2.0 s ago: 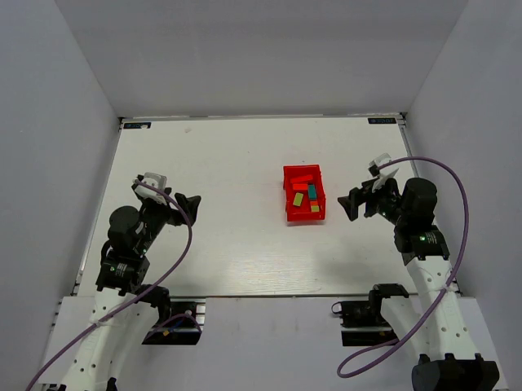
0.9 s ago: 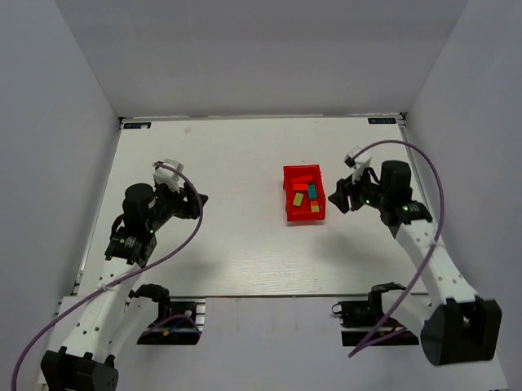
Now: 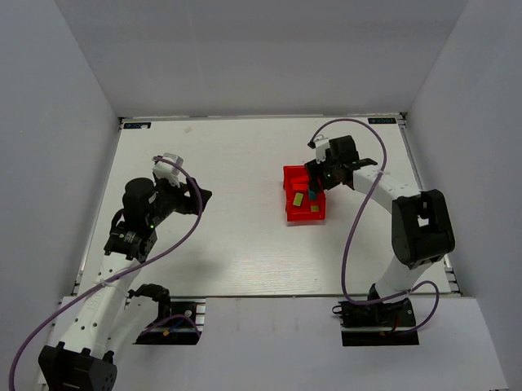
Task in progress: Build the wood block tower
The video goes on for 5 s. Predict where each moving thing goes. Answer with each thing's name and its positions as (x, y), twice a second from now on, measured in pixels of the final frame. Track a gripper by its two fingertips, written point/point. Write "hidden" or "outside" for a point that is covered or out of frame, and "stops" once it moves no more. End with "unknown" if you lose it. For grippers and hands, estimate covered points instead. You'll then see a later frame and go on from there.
red plastic bin: (304, 194) (311, 187) (318, 180) (328, 165) (325, 167) (323, 169) (321, 168) (361, 126) (345, 171) (349, 177) (350, 177)
long teal block: (312, 191) hidden hidden hidden hidden hidden (246, 208) stops
red arch block: (302, 178) hidden hidden hidden hidden hidden (282, 185) stops
red rectangular block: (300, 187) hidden hidden hidden hidden hidden (284, 203) stops
green rectangular block: (298, 199) hidden hidden hidden hidden hidden hidden (301, 217) stops
small green cube: (315, 209) hidden hidden hidden hidden hidden (303, 252) stops
small red cube: (314, 204) hidden hidden hidden hidden hidden (279, 248) stops
robot's left gripper: (190, 185)/(212, 192) (195, 189)/(209, 192) (201, 190)/(210, 193) (203, 191)/(213, 194) (202, 191)/(213, 194) (202, 190)/(213, 194) (202, 190)/(213, 194) (205, 192)/(216, 196) (208, 192)/(223, 196) (214, 195)/(226, 199) (228, 196)/(242, 201)
robot's right gripper: (312, 187)/(325, 180) (319, 183)/(320, 183) (328, 171)/(330, 170) (333, 154)/(335, 152) (323, 160)/(323, 158) (308, 168)/(307, 167) (309, 163)/(308, 161) (362, 115)/(365, 113) (356, 162)/(359, 162) (356, 169)/(369, 170) (364, 145)/(390, 142)

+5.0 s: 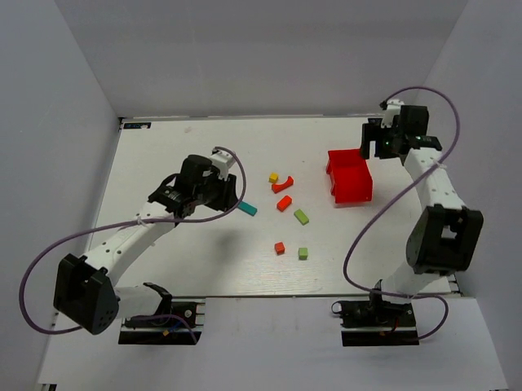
long teal block: (245, 208) (245, 208) (245, 208) (245, 208) (245, 208) (246, 207) (257, 200) (262, 198) stops
robot's left gripper: (227, 196)/(239, 201) (239, 200)/(239, 200) (201, 178)/(225, 186) (193, 180)/(217, 187) (194, 182)/(218, 190) (195, 183)/(218, 191) stops
robot's right gripper: (361, 151)/(386, 149) (329, 178)/(332, 174) (272, 203)/(277, 185) (243, 203)/(253, 187) (243, 212)/(251, 199) (246, 210)/(249, 204) (257, 202)/(258, 196) (263, 201)/(264, 194) (266, 202)/(266, 195) (266, 207)/(267, 192) (266, 207)/(268, 188)

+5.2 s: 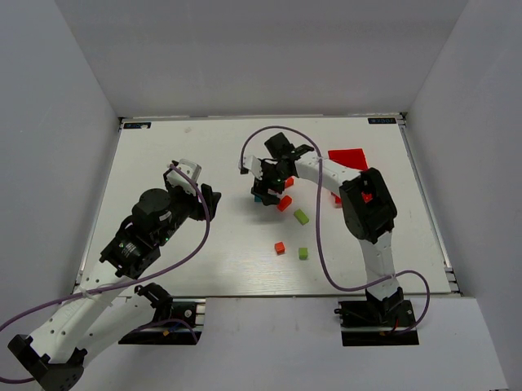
red arch block: (282, 185) (282, 185) (282, 185) (282, 185) (282, 185) (284, 186) (287, 188) (293, 190) (296, 192) (294, 198) (288, 208)
red rectangular block: (284, 203) (284, 203) (284, 203) (284, 203) (284, 203) (284, 203) (284, 203) (284, 203) (284, 203) (283, 207) (281, 218)
robot's right gripper: (265, 204)/(268, 184) (269, 183)/(272, 173) (281, 177)/(282, 172) (282, 185)/(283, 179) (282, 190)/(284, 184) (284, 187)/(284, 186) (286, 189)/(286, 187) (292, 190)/(292, 189) (295, 194)/(295, 192) (293, 198)/(294, 196) (286, 210)/(286, 209)

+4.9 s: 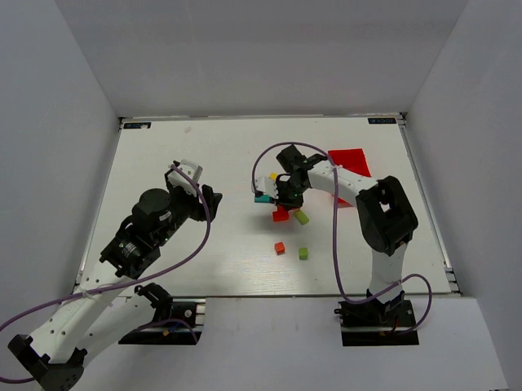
red arch block: (288, 207) (288, 215) (292, 203) (293, 199) (291, 199) (290, 199) (289, 196) (291, 192) hidden hidden hidden
red rectangular block: (281, 216) (281, 226) stops
robot's right gripper: (287, 209)/(287, 207) (286, 217)/(286, 216) (289, 203)/(289, 201) (292, 200)/(292, 199) (289, 199)/(289, 197) (289, 200)/(289, 198) (288, 198)/(288, 197) (292, 192)/(292, 190) (296, 189)/(296, 187) (296, 193)/(296, 189) (294, 200)/(295, 189)

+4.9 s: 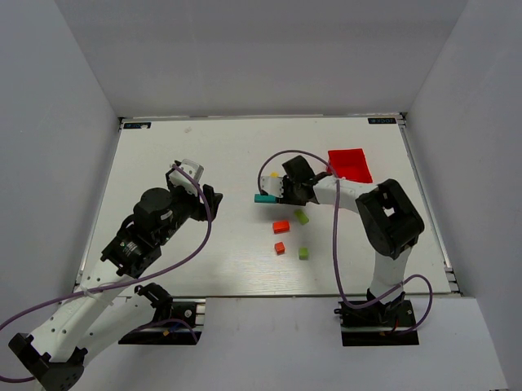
red arch block: hidden (298, 192) (298, 192) (298, 192) (298, 192) (297, 191) (294, 193) (290, 196) stops
robot's right gripper: (295, 199)/(296, 189) (292, 183)/(295, 169) (297, 184)/(299, 170) (300, 193)/(302, 180) (301, 196)/(303, 183) (301, 195)/(303, 186) (299, 196)/(300, 190) (295, 200)/(295, 194) stops

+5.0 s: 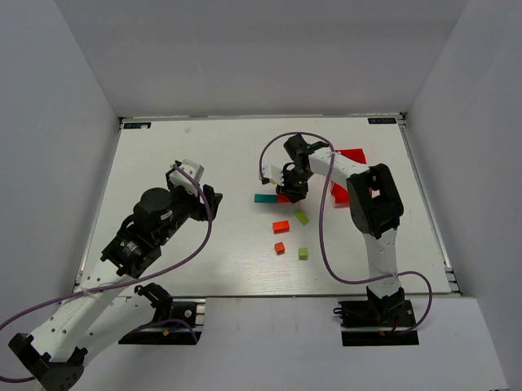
robot's right gripper: (293, 202)/(292, 195) (292, 202)/(292, 195) (292, 202)/(292, 195) (291, 204)/(291, 190) (290, 204)/(291, 192) (290, 203)/(290, 195) (289, 202)/(290, 195) (289, 202)/(290, 195) (289, 203)/(290, 195) (287, 203)/(287, 195) (285, 206)/(286, 186)

